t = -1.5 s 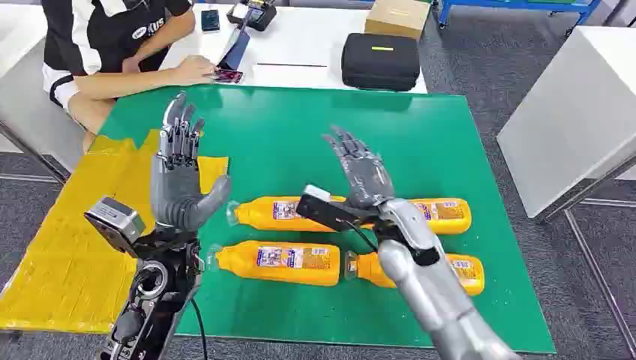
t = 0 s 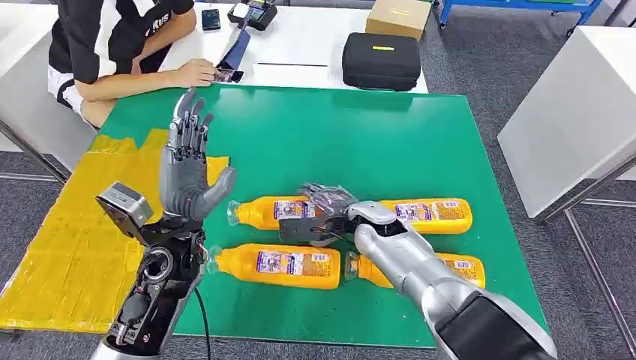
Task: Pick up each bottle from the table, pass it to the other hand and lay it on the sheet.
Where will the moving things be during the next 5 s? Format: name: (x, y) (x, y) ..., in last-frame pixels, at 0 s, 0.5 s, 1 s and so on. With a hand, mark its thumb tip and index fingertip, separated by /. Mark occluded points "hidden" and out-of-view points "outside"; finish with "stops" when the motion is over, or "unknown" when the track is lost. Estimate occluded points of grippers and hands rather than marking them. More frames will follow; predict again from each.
orange bottle: (291, 213) (288, 217) (284, 220) (281, 198) (279, 136) (310, 111) (316, 114) (285, 134) (253, 150) (249, 153) (237, 159)
left robot hand: (233, 170)/(210, 114) (233, 171)/(211, 117) (234, 172)/(212, 120) (235, 175)/(213, 125) (235, 183)/(213, 130) (250, 179)/(264, 136) (258, 168)/(278, 128) (267, 157)/(280, 119) (266, 157)/(280, 124) (263, 158)/(279, 138) (250, 163)/(259, 143)
right robot hand: (310, 237)/(300, 191) (311, 239)/(301, 197) (312, 242)/(302, 203) (310, 226)/(306, 186) (306, 183)/(313, 134) (310, 171)/(341, 120) (312, 176)/(348, 125) (295, 192)/(324, 139) (270, 209)/(292, 153) (265, 213)/(287, 159) (259, 223)/(280, 166)

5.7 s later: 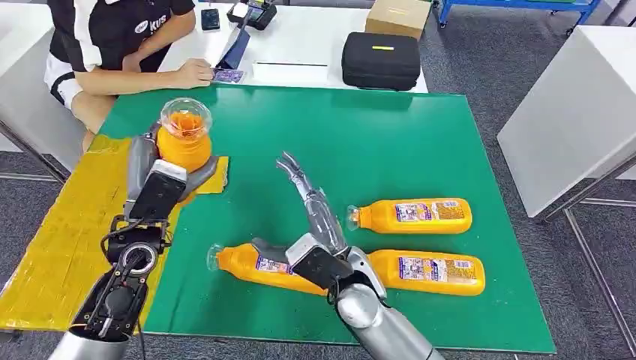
orange bottle: (181, 151) (142, 144) (111, 160) (111, 199) (123, 191) (128, 183) (129, 177) stops
orange bottle: (277, 268) (277, 268) (277, 268) (277, 267) (277, 266) (277, 266) (277, 266) (277, 263) (277, 261) (271, 259) (259, 258)
orange bottle: (418, 271) (418, 271) (418, 271) (418, 271) (418, 271) (418, 271) (418, 271) (418, 271) (418, 271) (414, 270) (405, 269)
left robot hand: (216, 159)/(179, 130) (169, 161)/(162, 105) (152, 173)/(150, 130) (151, 212)/(151, 172) (148, 219)/(146, 172) (166, 197)/(153, 144) (189, 169)/(162, 111) (222, 148)/(188, 87) (248, 152)/(211, 79) (260, 155)/(225, 79) (264, 157)/(232, 81)
right robot hand: (254, 242)/(279, 162) (263, 247)/(293, 159) (287, 259)/(312, 174) (293, 270)/(305, 190) (299, 272)/(301, 199) (301, 273)/(303, 205) (301, 273)/(307, 211) (302, 279)/(312, 225) (304, 284)/(311, 234) (304, 284)/(302, 236) (301, 282)/(290, 235)

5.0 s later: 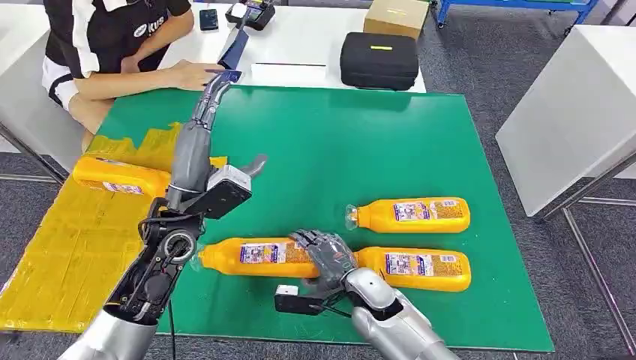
orange bottle: (129, 177) (129, 177) (129, 177) (129, 177) (173, 135) (198, 104) (223, 74) stops
orange bottle: (259, 258) (259, 254) (269, 236) (288, 194) (323, 159) (316, 155) (309, 151) (266, 166) (256, 161) (251, 162) (246, 168)
left robot hand: (264, 157)/(232, 81) (259, 159)/(221, 84) (257, 167)/(217, 91) (248, 165)/(206, 97) (195, 179)/(208, 141) (209, 184)/(225, 154) (223, 190)/(242, 166) (236, 180)/(252, 161) (232, 171)/(248, 155) (221, 157)/(245, 153) (223, 156)/(249, 155)
right robot hand: (301, 282)/(290, 235) (299, 279)/(290, 233) (302, 267)/(303, 221) (313, 240)/(323, 190) (332, 215)/(356, 173) (324, 213)/(350, 170) (316, 212)/(344, 166) (287, 224)/(306, 174) (277, 220)/(294, 172) (272, 219)/(287, 172) (270, 221)/(283, 175)
human hand on the left: (210, 67)/(225, 69) (210, 68)/(224, 70) (209, 65)/(220, 69) (175, 102)/(189, 106) (145, 147)/(164, 118) (175, 106)/(188, 95) (205, 65)/(212, 73) stops

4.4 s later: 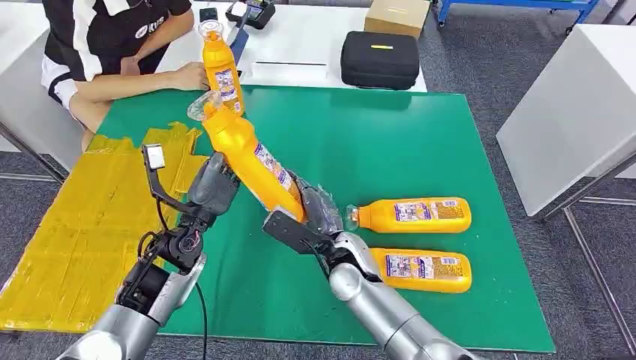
orange bottle: (251, 161) (247, 166) (243, 172) (239, 177) (238, 178) (230, 174) (191, 151) (145, 152) (133, 180) (126, 203) (137, 207)
left robot hand: (221, 157)/(244, 152) (222, 156)/(248, 154) (224, 156)/(252, 156) (226, 155)/(256, 159) (225, 157)/(253, 163) (225, 155)/(237, 156) (221, 151)/(192, 126) (180, 167)/(172, 121) (166, 193)/(160, 148) (157, 208)/(150, 167) (166, 188)/(151, 160)
right robot hand: (272, 219)/(287, 171) (270, 221)/(284, 175) (268, 223)/(281, 178) (266, 225)/(278, 181) (266, 226)/(277, 180) (268, 230)/(280, 179) (286, 243)/(309, 168) (343, 237)/(363, 157) (354, 234)/(381, 160) (364, 233)/(395, 164) (371, 239)/(389, 173)

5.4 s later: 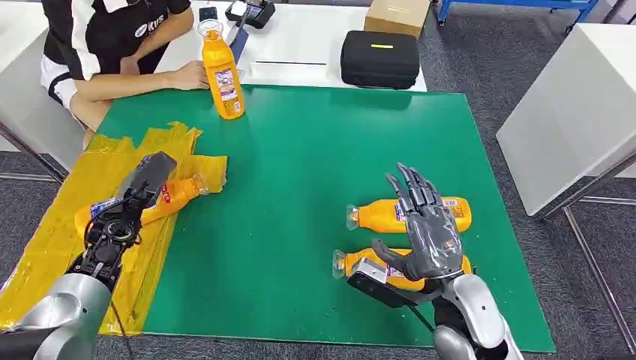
orange bottle: (137, 207) (137, 209) (137, 209) (137, 209) (138, 209) (138, 209) (138, 197) (162, 138) (196, 91) stops
orange bottle: (405, 269) (405, 269) (405, 269) (405, 268) (404, 266) (403, 264) (398, 262) (390, 231) (419, 180) (413, 169) (361, 169)
left robot hand: (169, 179)/(161, 157) (192, 189)/(213, 165) (216, 198)/(247, 168) (220, 200)/(255, 168) (221, 208)/(255, 176) (222, 215)/(256, 183) (223, 217)/(255, 186) (221, 223)/(249, 189) (248, 227)/(263, 193) (272, 242)/(284, 197) (290, 244)/(307, 198)
right robot hand: (374, 242)/(387, 176) (390, 272)/(394, 206) (411, 290)/(417, 228) (416, 292)/(421, 234) (415, 289)/(418, 239) (414, 287)/(416, 244) (412, 286)/(411, 245) (407, 260)/(409, 215) (418, 221)/(447, 178) (409, 207)/(442, 167) (363, 205)/(388, 161)
human hand on the left: (204, 66)/(211, 74) (204, 66)/(211, 74) (204, 66)/(211, 74) (200, 72)/(205, 80) (180, 103)/(178, 115) (161, 134)/(151, 149) (145, 164)/(138, 183) (151, 117)/(148, 154) (183, 89)/(196, 107) (168, 79)/(170, 88) (174, 80)/(180, 88)

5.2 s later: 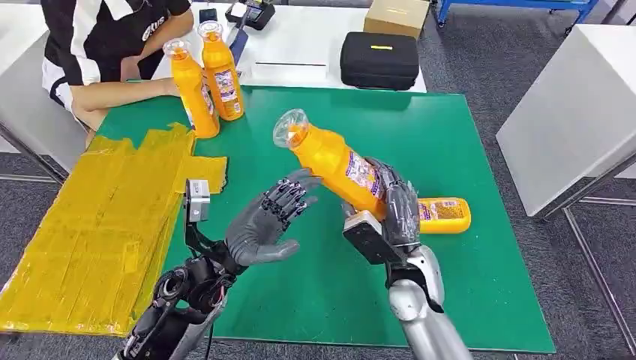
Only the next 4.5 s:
orange bottle: (340, 169) (292, 169) (280, 171) (314, 148) (333, 136) (317, 150) (293, 169) (269, 188) (259, 192) (252, 194)
left robot hand: (297, 245)/(316, 199) (297, 222)/(308, 190) (295, 213)/(300, 187) (282, 202)/(288, 185) (277, 198)/(282, 184) (275, 196)/(280, 179) (273, 195)/(278, 172) (271, 194)/(277, 165) (268, 192)/(274, 168) (264, 188)/(266, 174)
right robot hand: (345, 205)/(367, 159) (313, 210)/(320, 156) (304, 211)/(309, 158) (322, 187)/(344, 141) (334, 177)/(362, 131) (323, 188)/(344, 143) (308, 204)/(318, 160) (292, 220)/(292, 178) (285, 225)/(282, 182) (280, 228)/(277, 185)

